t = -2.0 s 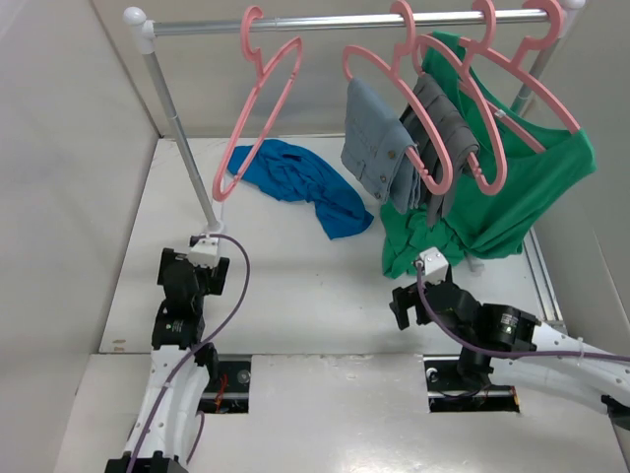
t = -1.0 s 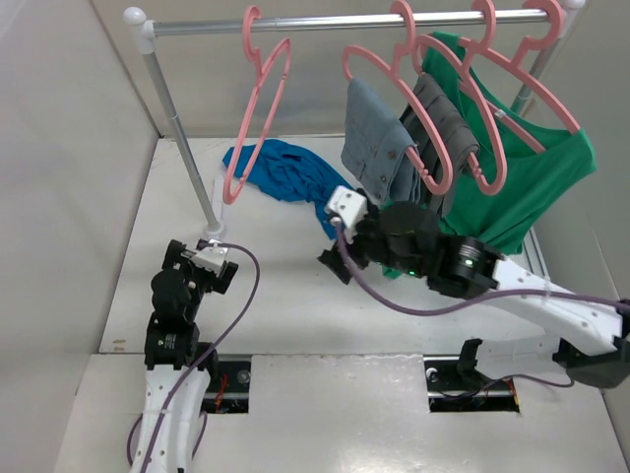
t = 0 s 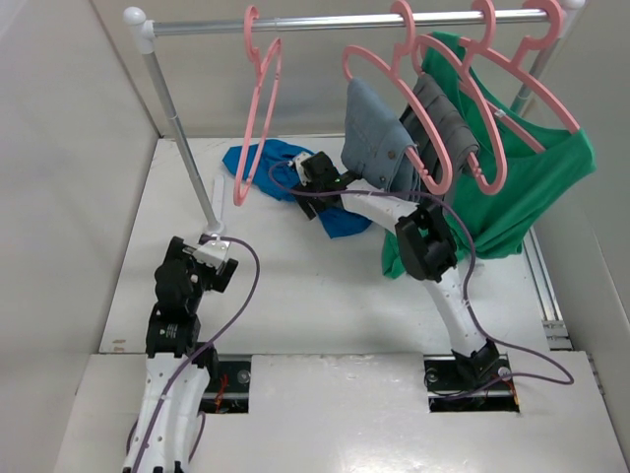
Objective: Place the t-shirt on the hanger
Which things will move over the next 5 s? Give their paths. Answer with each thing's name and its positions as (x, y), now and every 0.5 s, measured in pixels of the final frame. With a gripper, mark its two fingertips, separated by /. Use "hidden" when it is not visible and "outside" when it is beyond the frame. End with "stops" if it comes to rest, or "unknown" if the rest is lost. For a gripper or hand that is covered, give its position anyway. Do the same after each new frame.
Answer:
blue t-shirt: (304, 182) (298, 199) (312, 256) (319, 262) (320, 262) (316, 264) (301, 274) (297, 279) stops
robot's left gripper: (185, 246)/(221, 261) (187, 242)/(223, 257) (214, 241)/(241, 265) (259, 228)/(271, 260) (277, 241)/(277, 259) (265, 259)/(264, 260) (236, 272)/(231, 299) (263, 219)/(280, 235) (278, 220)/(296, 237) (275, 233)/(287, 245) (283, 246)/(284, 247)
robot's right gripper: (309, 213)/(327, 199) (312, 257)/(312, 257) (329, 323)/(333, 294) (348, 279)/(365, 256) (342, 301)/(352, 282) (358, 284)/(358, 284) (364, 282)/(364, 282) (354, 289)/(354, 289) (355, 286)/(355, 286) (357, 290)/(357, 290) (356, 294)/(364, 280)

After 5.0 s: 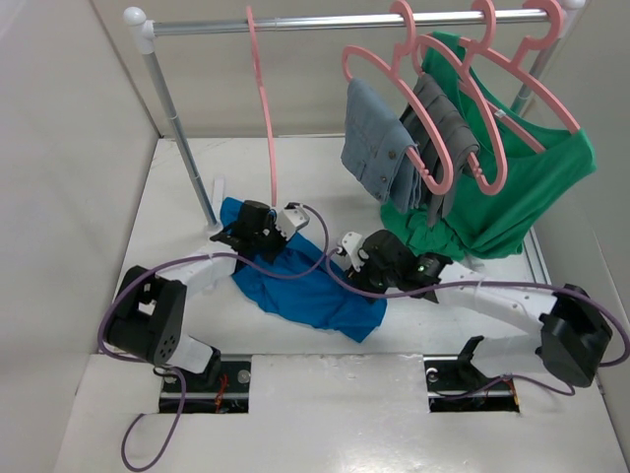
pink plastic hanger: (266, 111) (266, 109) (267, 110) (267, 110) (267, 100) (288, 89) (269, 88) (280, 158) (386, 225) (365, 284) (348, 283)
robot's left gripper: (283, 247)/(283, 248) (279, 249)/(280, 250) (276, 253)/(277, 253) (273, 252)/(274, 253) (273, 251)/(274, 252) (273, 252)/(274, 252) (273, 251)/(274, 252) (272, 257)/(273, 258) (275, 255)/(275, 256) (278, 238)/(279, 239) (278, 233)/(279, 234)
robot's right gripper: (355, 293)/(365, 278) (320, 247)/(347, 208) (251, 133)/(302, 102) (241, 132)/(284, 107) (255, 132)/(281, 116) (266, 134)/(284, 123) (262, 133)/(275, 117) (294, 204)/(301, 184) (385, 260)/(394, 246) (376, 318)/(381, 305) (367, 319)/(370, 305)

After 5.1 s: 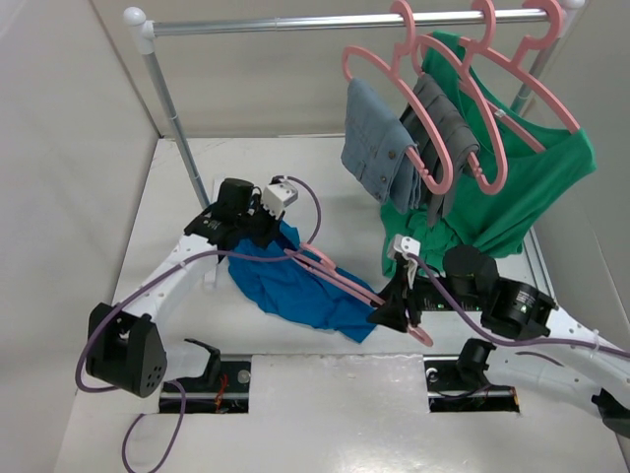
blue t-shirt: (293, 274) (292, 274) (293, 270) (293, 263) (294, 260) (294, 268) stops
pink plastic hanger: (344, 283) (329, 278) (321, 254) (317, 242) (314, 243) (310, 254) (311, 256) (317, 258) (324, 260) (311, 257) (308, 258)
robot's left gripper: (279, 233)/(280, 233) (287, 237)/(287, 238) (299, 241)/(299, 241) (305, 227)/(309, 234) (275, 203)/(287, 238) (281, 197)/(288, 234) (289, 210)/(286, 249) (277, 222)/(273, 257) (291, 223)/(285, 252) (301, 219)/(294, 249) (288, 247)/(288, 248)
robot's right gripper: (366, 319)/(369, 305) (350, 314)/(354, 301) (349, 299)/(354, 284) (344, 289)/(347, 273) (342, 296)/(343, 279) (343, 303)/(343, 286) (344, 302)/(343, 286) (346, 304)/(346, 288) (351, 307)/(352, 293) (344, 304)/(344, 289) (344, 301)/(344, 286)

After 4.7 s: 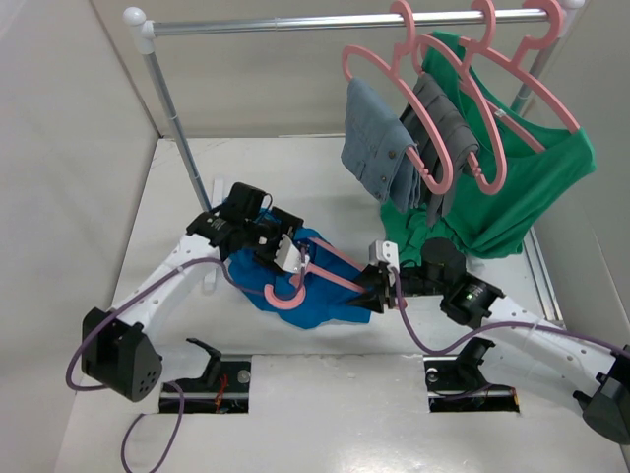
pink plastic hanger: (309, 257) (306, 258) (306, 257) (310, 256) (314, 251) (315, 244) (312, 243) (308, 246) (307, 240) (304, 226) (304, 226)
robot's left gripper: (297, 226)/(286, 254) (289, 246)/(288, 248) (286, 248)/(285, 250) (293, 251)/(292, 254) (297, 259)/(297, 261) (289, 258)/(289, 260) (288, 258)/(289, 261) (282, 262)/(283, 264) (287, 261)/(288, 263) (292, 250)/(293, 252) (292, 251)/(293, 253)
robot's right gripper: (344, 303)/(344, 288) (344, 301)/(344, 286) (338, 296)/(337, 281) (339, 261)/(352, 232) (351, 265)/(382, 242) (345, 258)/(375, 241) (307, 280)/(326, 270) (298, 272)/(311, 268) (312, 265)/(340, 256) (317, 278)/(334, 272) (303, 269)/(318, 264)

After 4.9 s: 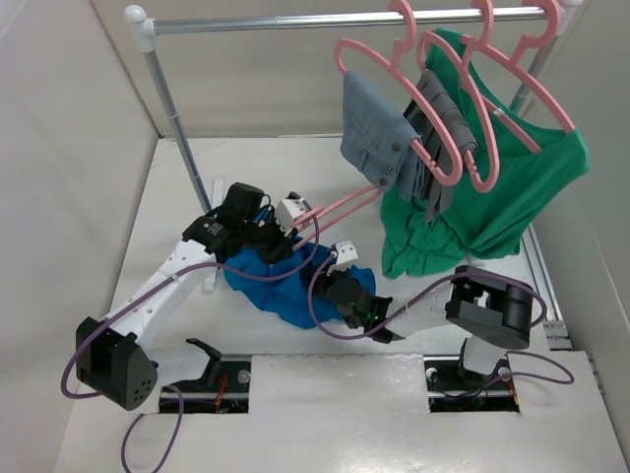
blue t-shirt: (293, 272) (293, 272) (293, 272) (292, 274) (293, 272) (296, 272) (302, 271) (304, 266) (302, 263) (300, 265) (302, 270)
pink plastic hanger: (304, 226) (304, 226) (304, 226) (307, 249) (307, 270) (308, 280) (308, 276) (313, 270) (313, 264) (311, 270) (310, 278)
robot's left gripper: (292, 251)/(293, 253) (292, 251)/(293, 253) (292, 251)/(293, 253) (288, 256)/(290, 258) (275, 281)/(275, 283) (280, 279)/(280, 281) (278, 269)/(278, 271) (275, 260)/(274, 263) (269, 258)/(269, 261) (270, 280)/(270, 283) (276, 278)/(275, 280)
robot's right gripper: (304, 269)/(320, 264) (307, 269)/(322, 266) (307, 274)/(321, 270) (329, 271)/(329, 271) (371, 273)/(371, 273) (394, 280)/(394, 280) (401, 269)/(401, 269) (397, 268)/(397, 268) (369, 268)/(369, 268) (338, 271)/(352, 243) (334, 299)/(340, 266)

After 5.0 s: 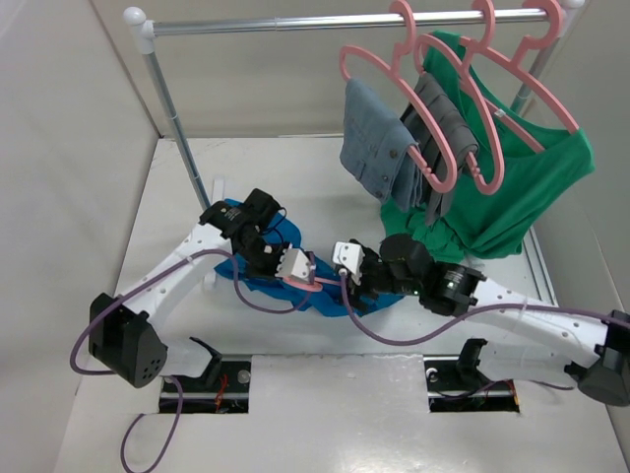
blue t-shirt: (302, 270) (308, 275) (314, 280) (325, 280) (328, 265) (313, 238) (271, 167) (253, 123) (255, 105) (268, 105) (281, 117)
pink plastic hanger: (310, 278) (315, 275) (321, 272) (329, 254) (329, 226) (308, 189) (269, 107) (252, 67) (257, 56) (270, 57) (273, 67)
robot's left gripper: (276, 278)/(275, 280) (274, 274)/(273, 276) (282, 257)/(279, 273) (271, 208)/(287, 244) (239, 186)/(277, 207) (248, 198)/(279, 233) (217, 204)/(258, 232) (208, 216)/(250, 241) (205, 223)/(247, 246) stops
robot's right gripper: (334, 299)/(340, 266) (322, 283)/(323, 281) (348, 291)/(348, 289) (355, 269)/(356, 267) (351, 243)/(353, 242) (330, 213)/(332, 212) (289, 130)/(291, 129) (265, 93)/(267, 92) (262, 67)/(265, 67) (274, 63)/(276, 63) (247, 90)/(272, 80)

